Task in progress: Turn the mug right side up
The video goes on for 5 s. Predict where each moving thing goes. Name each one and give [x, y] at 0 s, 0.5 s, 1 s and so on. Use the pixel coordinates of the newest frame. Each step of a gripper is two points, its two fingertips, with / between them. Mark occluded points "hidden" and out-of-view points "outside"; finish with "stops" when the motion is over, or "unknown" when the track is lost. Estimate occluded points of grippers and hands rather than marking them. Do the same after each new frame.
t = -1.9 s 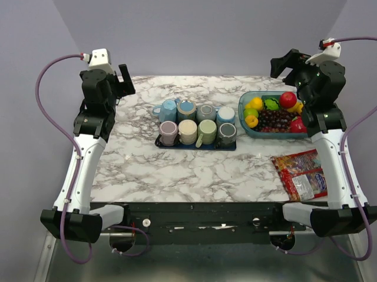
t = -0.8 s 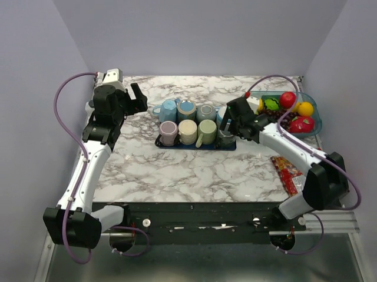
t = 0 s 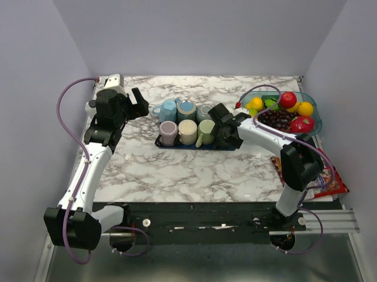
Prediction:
dark gray mug: [227, 135] [227, 135] [227, 135] [227, 135] hidden [224, 96] [208, 75] [193, 60] [190, 58] [190, 59] [192, 61]
robot's left gripper: [129, 106]/[148, 102] [129, 107]/[148, 103] [129, 108]/[148, 104] [129, 109]/[148, 105] [129, 109]/[148, 105] [141, 108]/[158, 106] [164, 96]/[175, 96] [187, 87]/[189, 89] [188, 79]/[186, 80] [189, 78]/[188, 78] [186, 77]/[187, 77]
robot's right gripper: [218, 136]/[234, 144] [220, 138]/[229, 143] [220, 139]/[226, 142] [222, 140]/[222, 140] [223, 137]/[223, 137] [226, 115]/[226, 115] [206, 87]/[206, 87] [192, 74]/[192, 74] [192, 77]/[192, 77] [191, 79]/[191, 79] [188, 84]/[197, 80]

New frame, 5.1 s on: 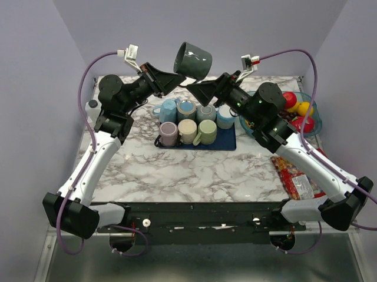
dark gray mug: [193, 62] [151, 80] [128, 108] [126, 129] [123, 134] [122, 139] [120, 143] stops
robot's left gripper: [183, 75]/[184, 75] [148, 90]/[150, 89] [127, 115]/[129, 115] [126, 135]/[128, 135] [122, 138]/[124, 138] [122, 144]/[124, 143] [117, 154]/[124, 151] [108, 157]/[123, 149] [117, 139]/[135, 131] [123, 133]/[141, 127] [124, 133]/[142, 128]
robot's right gripper: [189, 85]/[201, 82] [201, 99]/[219, 99] [201, 110]/[220, 111] [201, 116]/[220, 117] [200, 120]/[219, 121] [201, 122]/[220, 122] [204, 127]/[222, 127] [205, 130]/[224, 131] [200, 127]/[218, 132] [202, 131]/[219, 139] [202, 136]/[217, 142]

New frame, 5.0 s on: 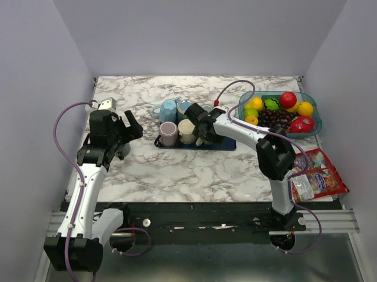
light green mug: [208, 133] [213, 133] [214, 130] [207, 110] [197, 85] [194, 78] [193, 77] [193, 78] [195, 80] [195, 82] [193, 86]
robot's left gripper: [124, 133]/[142, 127] [125, 134]/[143, 129] [127, 134]/[145, 129] [146, 129]/[160, 127] [182, 115]/[186, 116] [196, 99]/[193, 98] [195, 96]/[193, 96] [195, 98]/[193, 98] [195, 100]/[195, 100] [197, 101]/[197, 101] [198, 101]/[198, 101]
robot's right gripper: [202, 135]/[217, 142] [209, 140]/[213, 142] [212, 140]/[212, 140] [208, 119]/[208, 120] [195, 99]/[195, 99] [193, 95]/[193, 95] [194, 95]/[194, 95] [195, 97]/[195, 97] [197, 98]/[197, 98] stops

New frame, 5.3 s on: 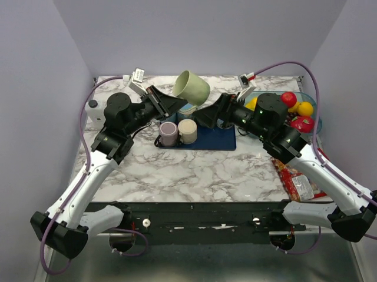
light green mug: [191, 89] [158, 120] [141, 147] [138, 154] [137, 156] stops
robot's left gripper: [186, 100]/[187, 100] [150, 131]/[152, 130] [139, 160]/[141, 159] [140, 164]/[142, 163] [136, 166]/[143, 162] [129, 166]/[142, 157] [140, 144]/[158, 138] [144, 137]/[163, 134] stops
robot's right gripper: [195, 112]/[208, 110] [206, 118]/[223, 118] [207, 127]/[225, 127] [208, 130]/[226, 131] [209, 133]/[227, 133] [205, 137]/[224, 138] [190, 130]/[209, 133] [183, 129]/[201, 134] [182, 131]/[200, 135] [182, 136]/[197, 139] [189, 136]/[196, 136]

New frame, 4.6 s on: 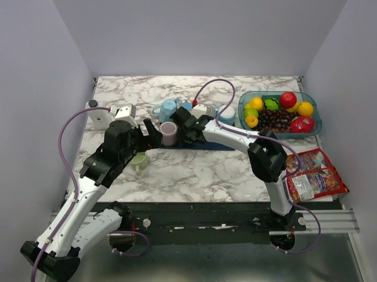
cream mug: [190, 131] hidden hidden hidden [191, 113] [191, 95] [189, 83] [189, 82] [192, 82] [196, 89] [181, 129]
robot's left gripper: [143, 137]/[162, 134] [143, 138]/[162, 135] [143, 139]/[162, 136] [143, 139]/[162, 136] [149, 138]/[167, 135] [177, 127]/[188, 127] [192, 108]/[192, 110] [196, 104]/[194, 105] [195, 102]/[195, 102] [197, 106]/[198, 105] [176, 136]/[178, 135]
robot's right gripper: [182, 135]/[197, 139] [189, 136]/[196, 136] [192, 136]/[194, 136] [193, 135]/[195, 135] [195, 120]/[197, 120] [195, 106]/[197, 107] [195, 98]/[197, 98] [196, 99]/[197, 99] [198, 101]/[199, 101] [197, 110]/[209, 109] [221, 117]/[240, 119]

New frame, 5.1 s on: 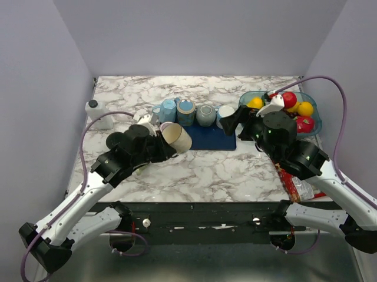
cream mug: [177, 139] [168, 151] [158, 164] stops
mauve mug: [168, 133] [168, 133] [168, 133] [168, 133] [168, 133] [168, 133] [168, 133] [168, 133] [172, 133] [173, 132] [175, 129]
robot's left gripper: [173, 149]/[175, 148] [167, 176]/[169, 176] [159, 178]/[161, 177] [155, 179]/[163, 178] [153, 166]/[172, 163] [154, 142]/[174, 146] [158, 140]/[173, 149] [157, 135]/[170, 142] [162, 132]/[170, 137] [164, 136]/[170, 139] [167, 136]/[169, 137]
robot's right gripper: [222, 119]/[242, 121] [218, 125]/[238, 126] [218, 129]/[238, 131] [217, 131]/[236, 133] [217, 132]/[236, 134] [216, 132]/[235, 135] [216, 134]/[235, 136] [215, 136]/[234, 138] stops

